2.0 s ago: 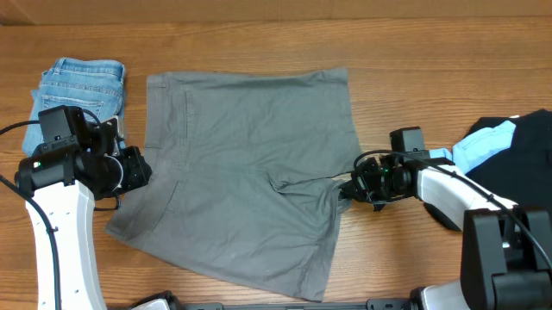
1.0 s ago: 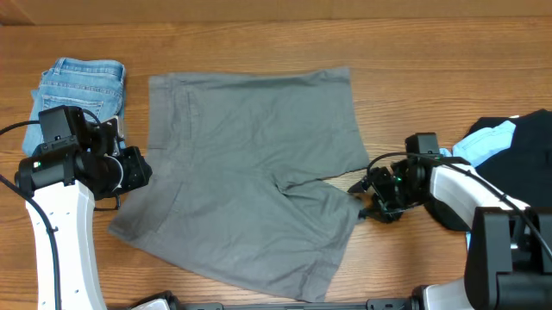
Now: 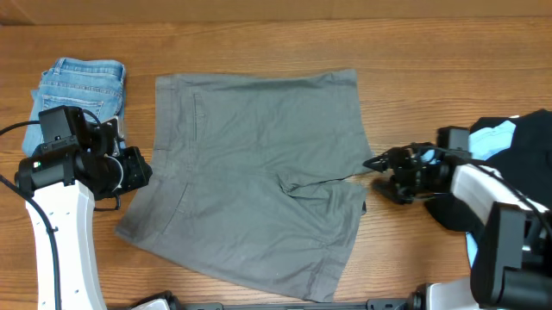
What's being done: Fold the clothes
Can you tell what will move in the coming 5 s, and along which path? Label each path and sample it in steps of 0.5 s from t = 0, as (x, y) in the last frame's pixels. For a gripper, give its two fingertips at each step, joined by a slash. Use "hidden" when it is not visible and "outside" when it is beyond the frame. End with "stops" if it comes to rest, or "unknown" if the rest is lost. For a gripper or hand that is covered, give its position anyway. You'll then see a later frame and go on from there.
robot's right gripper: (366, 168)/(377, 188) (365, 188)/(380, 207) (355, 202)/(369, 222) (349, 184)/(359, 203) (352, 198)/(361, 212) (354, 192)/(356, 195) (363, 190)/(373, 205) (358, 201)/(370, 215) (355, 196)/(363, 206) (357, 197)/(357, 197) (370, 204)/(372, 208)

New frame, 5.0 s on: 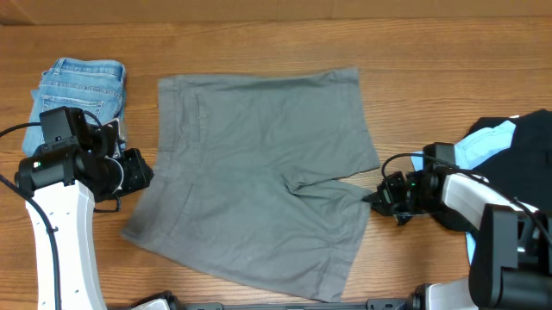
grey shorts: (258, 179) (259, 179) (259, 179) (244, 174) (231, 171) (236, 167) (250, 161) stops
robot's left gripper: (141, 177)/(152, 173) (144, 167)/(150, 165) (192, 147)/(192, 147) (186, 134)/(187, 134) (159, 141)/(162, 139) (130, 128)/(150, 121) (142, 174)/(154, 170) (117, 221)/(136, 205) (140, 253)/(152, 236) (142, 265)/(159, 237) (148, 250)/(149, 249)
robot's right gripper: (369, 205)/(370, 208) (390, 184)/(397, 199) (387, 156)/(393, 163) (339, 176)/(349, 175) (337, 171)/(349, 173) (343, 186)/(353, 190) (367, 162)/(384, 173) (382, 171)/(408, 185) (379, 192)/(406, 207) (378, 192)/(406, 208) (379, 194)/(409, 211)

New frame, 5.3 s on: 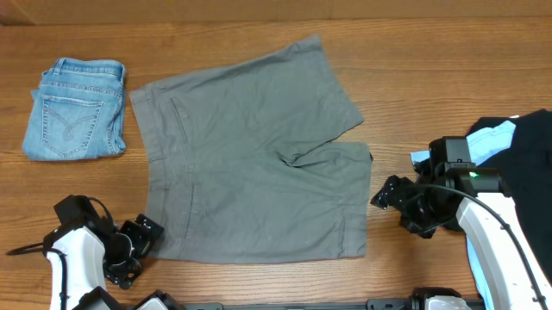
grey shorts: (251, 160) (251, 160) (251, 160) (251, 160) (251, 160) (252, 159) (253, 154) (253, 155) (253, 155) (254, 142) (256, 129)
robot's left gripper: (140, 272)/(162, 234) (144, 258)/(151, 244) (152, 252)/(152, 252) (151, 239)/(151, 239) (151, 239)/(151, 239) (152, 239)/(152, 239) (153, 234)/(153, 233) (152, 232)/(152, 232) (152, 232)/(152, 232) (152, 221)/(152, 221) (153, 225)/(153, 225)
robot's right gripper: (376, 208)/(405, 225) (376, 205)/(405, 223) (376, 210)/(406, 229) (362, 242)/(385, 259) (353, 254)/(365, 265) (363, 255)/(367, 259) (374, 244)/(374, 244) (367, 248)/(379, 256) (368, 251)/(368, 251) (384, 229)/(384, 230) (405, 171)/(405, 171)

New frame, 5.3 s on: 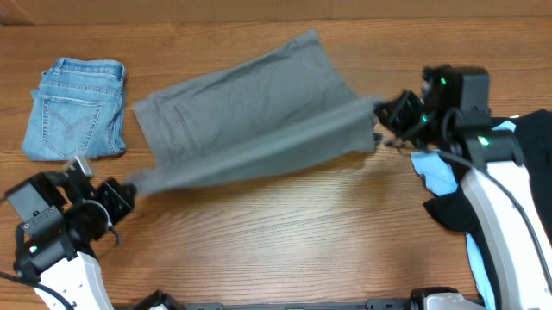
grey shorts: (257, 120) (252, 112) (249, 110) (244, 109) (241, 108) (253, 116) (269, 128) (273, 129) (273, 130) (263, 145) (263, 154)
robot's left gripper: (131, 188)/(131, 188) (122, 143)/(122, 143) (115, 126)/(116, 124) (90, 131)/(111, 110) (120, 174)/(137, 154) (138, 184)/(155, 166) (139, 184)/(158, 166) (160, 155)/(188, 148) (177, 156)/(178, 156) (151, 193)/(166, 188) (158, 157)/(171, 154)
robot's right gripper: (381, 109)/(382, 109) (358, 51)/(358, 51) (343, 56)/(343, 56) (344, 48)/(363, 66) (350, 101)/(375, 117) (351, 127)/(352, 128) (388, 166)/(410, 175) (373, 142)/(394, 148) (351, 139)/(370, 142) (354, 133)/(366, 136) (366, 184)/(370, 186)

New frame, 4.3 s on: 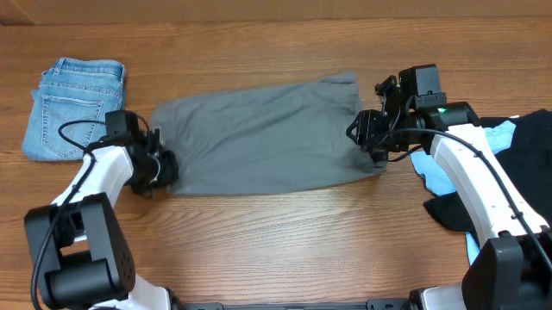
grey shorts: (268, 139) (257, 152) (271, 157) (274, 158) (275, 158) (275, 158) (275, 158) (275, 159) (276, 160) stops
robot's left gripper: (172, 179)/(173, 179) (146, 163)/(162, 159) (178, 156)/(192, 155) (211, 149)/(217, 149) (206, 154)/(211, 153) (179, 125)/(186, 124) (249, 129)/(255, 131) (229, 132)/(235, 132) (186, 109)/(196, 108) (186, 116)/(202, 117) (221, 172)/(237, 173)
robot's right gripper: (353, 135)/(371, 138) (351, 172)/(360, 175) (374, 192)/(378, 194) (317, 160)/(326, 163) (317, 206)/(318, 206) (330, 196)/(331, 197) (293, 128)/(298, 129) (302, 191)/(302, 191) (296, 185)/(303, 186) (372, 150)/(385, 156) (378, 184)/(391, 188)

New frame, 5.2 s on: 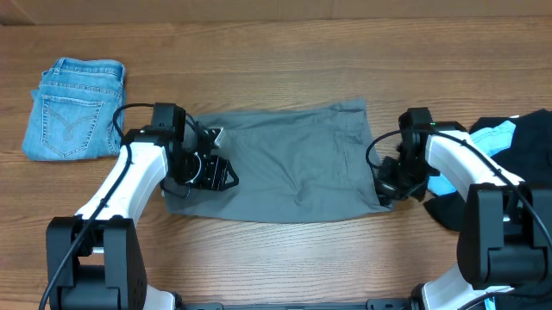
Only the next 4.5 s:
robot's left gripper: (221, 180)/(237, 180) (218, 187)/(233, 186) (158, 173)/(195, 161) (144, 191)/(175, 172) (163, 172)/(186, 157) (180, 165)/(196, 156) (179, 166)/(200, 155) (180, 180)/(200, 165) (194, 172)/(211, 162) (183, 182)/(197, 166)
robot's right gripper: (390, 198)/(391, 198) (392, 190)/(404, 197) (367, 159)/(387, 166) (345, 168)/(352, 169) (345, 174)/(347, 175) (345, 175)/(347, 175) (325, 164)/(326, 164) (290, 173)/(290, 173) (283, 187)/(284, 187) (283, 187)/(284, 187)

